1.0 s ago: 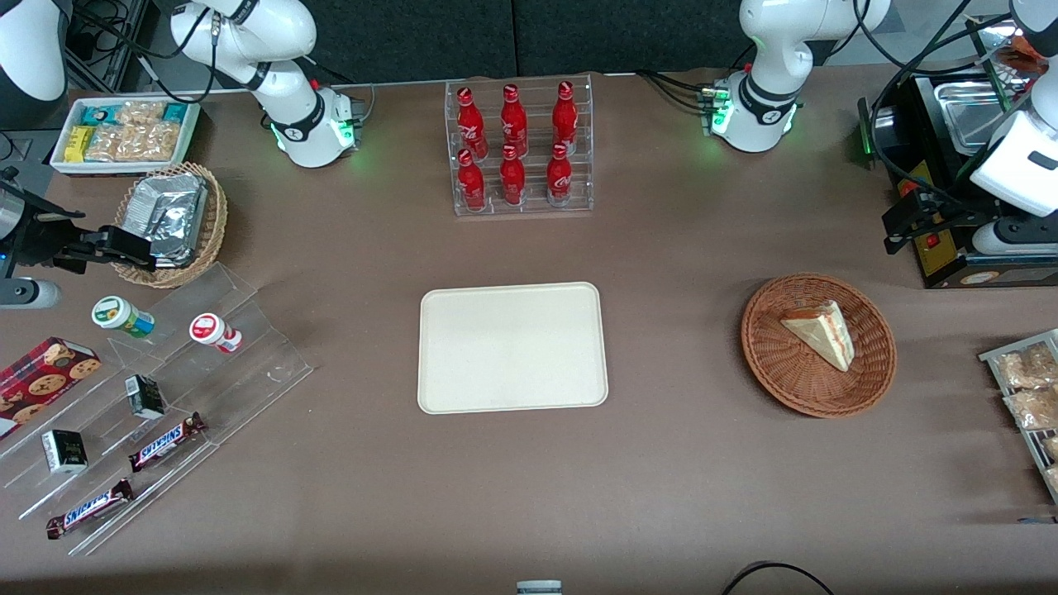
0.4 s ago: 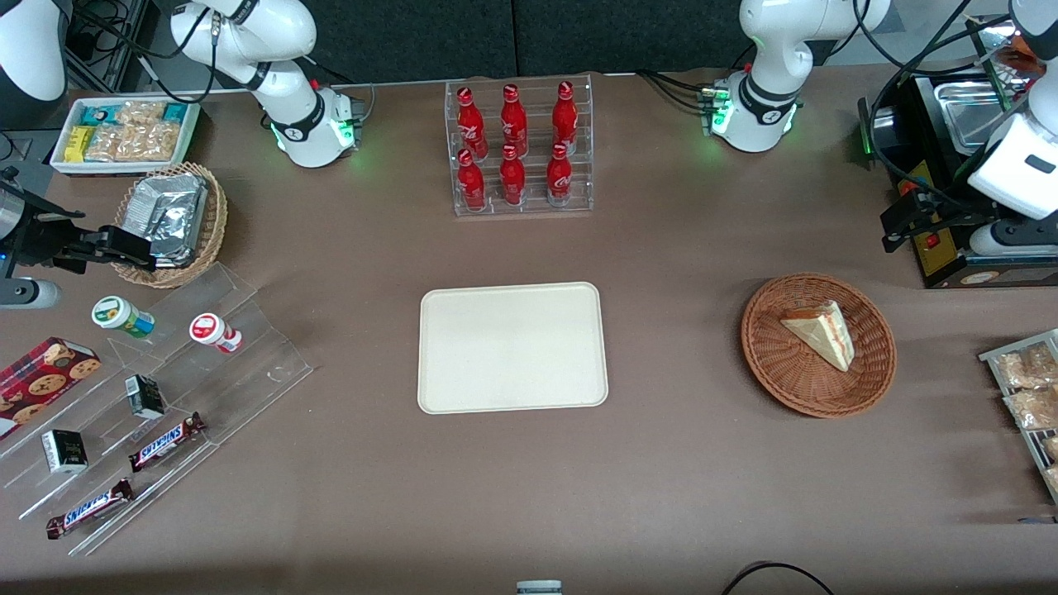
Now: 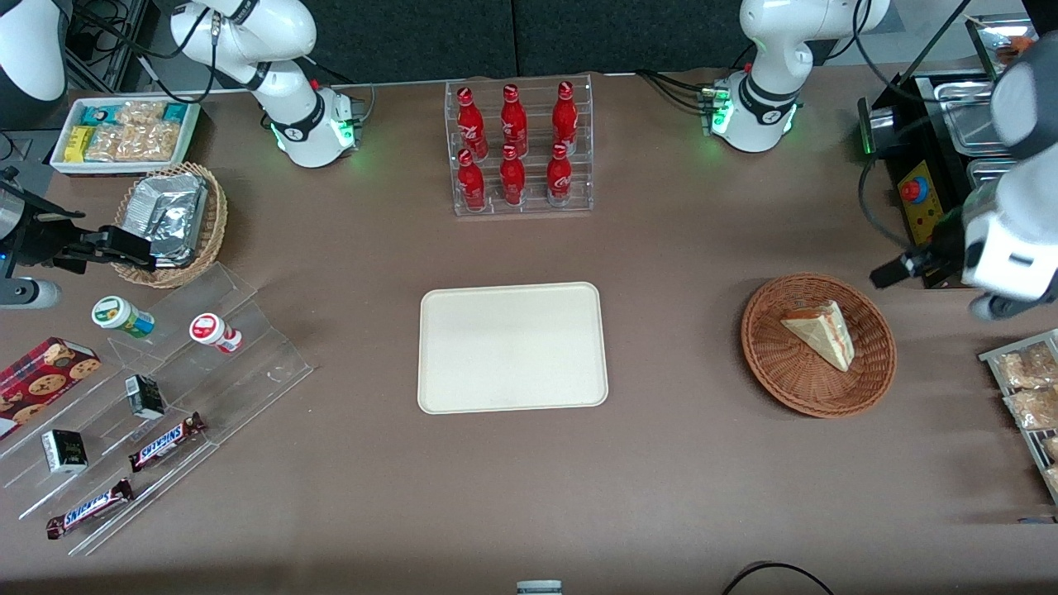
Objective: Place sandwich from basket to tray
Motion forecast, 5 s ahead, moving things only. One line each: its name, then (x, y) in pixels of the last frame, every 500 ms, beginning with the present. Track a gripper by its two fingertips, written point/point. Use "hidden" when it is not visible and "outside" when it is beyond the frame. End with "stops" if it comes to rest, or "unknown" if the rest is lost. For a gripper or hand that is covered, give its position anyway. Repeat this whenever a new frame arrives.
triangular sandwich: (822, 332) (822, 332) (822, 332) (822, 332) (844, 329) (747, 320) (647, 310) (557, 308) (521, 342) (522, 352) (522, 355)
gripper: (877, 282)/(930, 257) (839, 333)/(877, 303) (823, 335)/(855, 307) (812, 344)/(834, 322) (843, 335)/(853, 325) (789, 321)/(798, 314) (632, 284)/(641, 281) (557, 294)/(566, 293) (519, 335)/(527, 336) (523, 350)/(530, 350) (512, 350)/(546, 347)

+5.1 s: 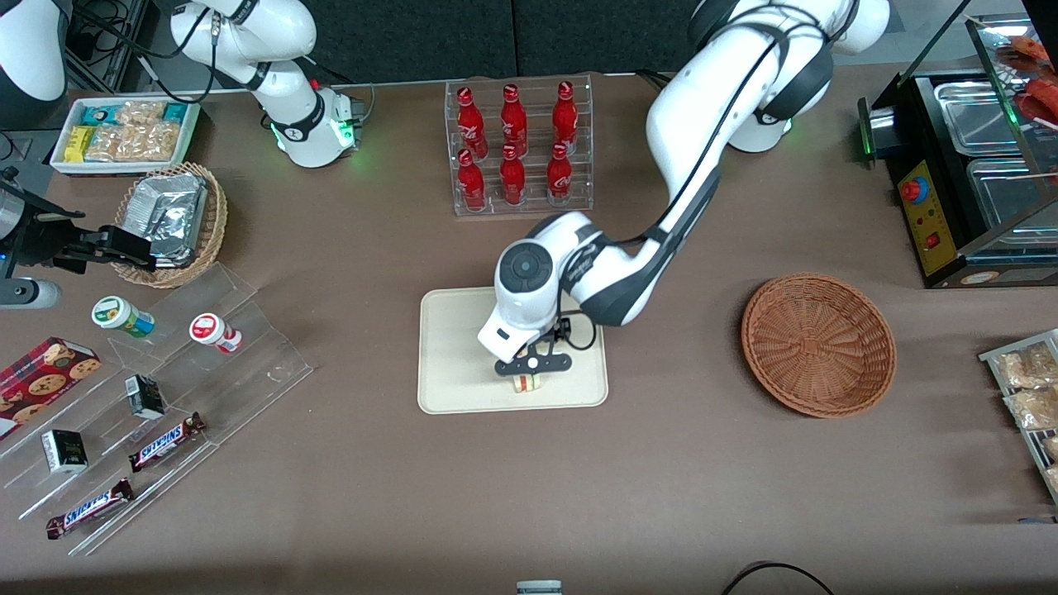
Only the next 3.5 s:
gripper: (513, 348)/(551, 344) (581, 331)/(631, 320) (700, 314)/(753, 313) (814, 283)/(871, 282) (862, 237)/(924, 235) (906, 203)/(976, 201) (914, 194)/(985, 193) (905, 200)/(975, 199)

